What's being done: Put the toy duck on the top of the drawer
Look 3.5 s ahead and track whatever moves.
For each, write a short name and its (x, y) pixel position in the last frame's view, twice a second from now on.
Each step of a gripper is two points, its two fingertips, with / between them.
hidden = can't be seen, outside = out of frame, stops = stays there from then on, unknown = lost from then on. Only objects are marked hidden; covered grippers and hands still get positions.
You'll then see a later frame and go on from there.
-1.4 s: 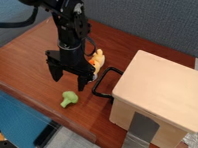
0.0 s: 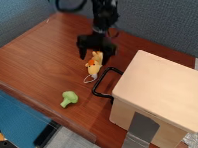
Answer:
yellow plush duck: (95, 64) (97, 56) (108, 42) (138, 44) (149, 62) (150, 71) stops
black robot gripper: (83, 59)/(104, 65) (87, 55)/(103, 59) (100, 45)/(114, 48) (128, 49)/(145, 52) (136, 68)/(156, 74) (129, 65)/(158, 78) (128, 49)/(161, 64) (128, 49)/(161, 64)

